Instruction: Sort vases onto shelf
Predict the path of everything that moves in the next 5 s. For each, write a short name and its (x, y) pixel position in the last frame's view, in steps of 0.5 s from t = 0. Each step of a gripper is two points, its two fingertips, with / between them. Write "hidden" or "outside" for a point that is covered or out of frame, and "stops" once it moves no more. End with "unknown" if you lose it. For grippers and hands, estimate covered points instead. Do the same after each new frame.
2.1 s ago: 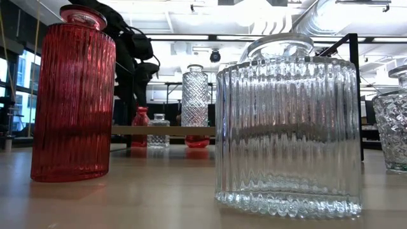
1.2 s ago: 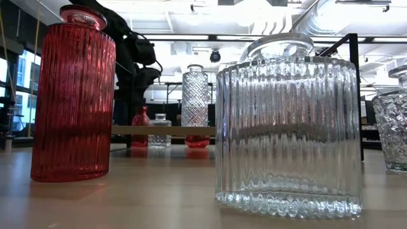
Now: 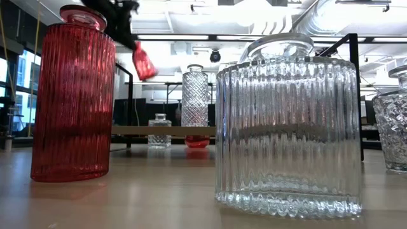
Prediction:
small red ribbed vase: (143, 62) (155, 35) (158, 46) (160, 66) (154, 79) (147, 82) (141, 85) (139, 103) stops
robot's left gripper: (136, 42)/(136, 42) (140, 15)/(141, 14) (151, 25)/(152, 24) (156, 43)/(157, 43) (153, 54)/(154, 53) (139, 55)/(139, 54) (140, 59)/(139, 59) (141, 78)/(141, 77) stops

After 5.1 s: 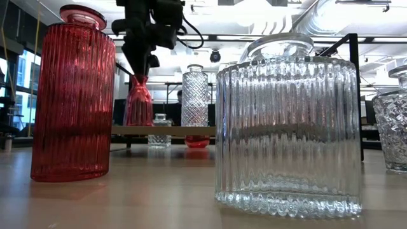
robot's left gripper: (142, 78)/(140, 76) (159, 60)/(158, 58) (156, 73)/(156, 72) (166, 90)/(167, 88) (162, 96)/(163, 92) (158, 105)/(160, 101) (162, 105)/(165, 102) (161, 105)/(163, 102) (156, 112)/(159, 109) (158, 112)/(161, 108) (159, 111)/(162, 106)

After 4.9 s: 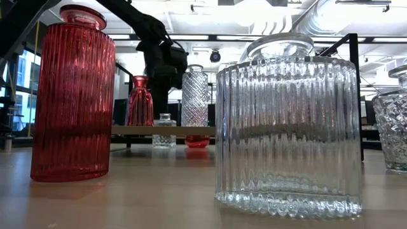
small clear square vase: (164, 132) (164, 132) (164, 132) (163, 132) (162, 132) (161, 132) (160, 132) (157, 130) (165, 110) (167, 104) (169, 102)
robot's left gripper: (160, 111)/(163, 106) (160, 111)/(164, 107) (162, 111)/(166, 107) (157, 117)/(161, 112) (157, 120)/(160, 117) (158, 119)/(159, 119) (156, 113)/(157, 113) (157, 112)/(157, 112) (164, 92)/(165, 92) (166, 87)/(167, 87) (170, 83)/(170, 82)

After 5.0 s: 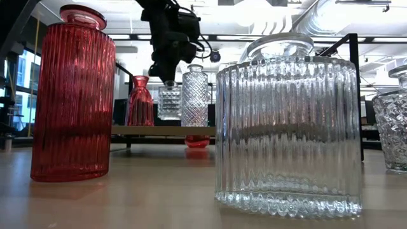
small clear square vase: (169, 102) (170, 100) (170, 101) (170, 107) (174, 107) (187, 106) (197, 104) (190, 106) (183, 107) stops
tall clear diamond-patterned vase: (195, 97) (196, 97) (196, 97) (197, 97) (202, 97) (214, 97) (226, 97) hidden hidden hidden hidden
robot's left gripper: (170, 83)/(170, 82) (170, 80)/(171, 79) (168, 81)/(169, 81) (171, 88)/(172, 87) (172, 89)/(174, 87) (185, 86)/(186, 85) (194, 83)/(196, 81) (183, 87)/(184, 86) (182, 88)/(184, 85) (183, 80)/(185, 76) (192, 37)/(195, 32)

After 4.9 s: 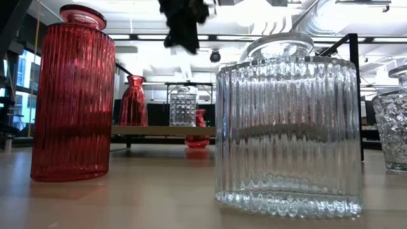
robot's left gripper: (194, 47)/(197, 42) (154, 4)/(158, 1) outside outside outside outside outside stops
robot's right gripper: outside outside (198, 17)/(198, 20) (193, 71)/(194, 75) (201, 81)/(204, 89) (199, 88)/(203, 96) (198, 113)/(203, 119) (196, 110)/(202, 118) (196, 107)/(203, 115) (195, 110)/(202, 117) (196, 111)/(202, 118)

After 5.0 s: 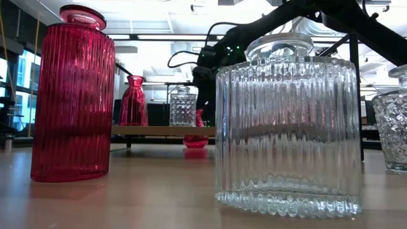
red bulb-shaped vase: (195, 132) (195, 132) (192, 132) (189, 132) (189, 129) (191, 108) (195, 66) (177, 27) (160, 36) (175, 48) (190, 60)
robot's right gripper: (196, 111)/(202, 118) (196, 111)/(201, 118) (194, 120)/(198, 124) (194, 120)/(195, 121) (193, 120)/(193, 120) (194, 96)/(195, 96) (202, 54)/(202, 55) (188, 14)/(189, 15) (173, 24)/(174, 25) (190, 37)/(190, 37) (194, 40)/(195, 41)

